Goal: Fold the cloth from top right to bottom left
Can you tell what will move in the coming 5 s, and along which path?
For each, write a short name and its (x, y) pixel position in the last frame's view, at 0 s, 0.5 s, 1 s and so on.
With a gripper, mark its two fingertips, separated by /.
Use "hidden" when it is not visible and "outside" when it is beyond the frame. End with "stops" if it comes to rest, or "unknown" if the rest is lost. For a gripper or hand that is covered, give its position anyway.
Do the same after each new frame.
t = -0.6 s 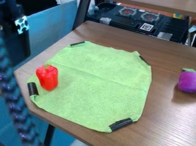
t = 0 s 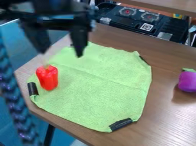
green cloth with black taped corners: (93, 85) (93, 85) (93, 85) (93, 85) (93, 85) (94, 85) (96, 84) (100, 83) (93, 86) (86, 88) (82, 87)
red bell pepper: (47, 77) (47, 77) (47, 77) (47, 77) (47, 77) (48, 77) (51, 77) stops
black robot gripper: (43, 53)/(80, 57) (84, 56)/(115, 57) (125, 59)/(150, 56) (144, 61)/(164, 56) (142, 64)/(160, 60) (139, 66)/(154, 63) (142, 63)/(147, 62) (145, 50)/(150, 48) (121, 50)/(127, 49) (93, 52)/(99, 50) (66, 52)/(73, 50)

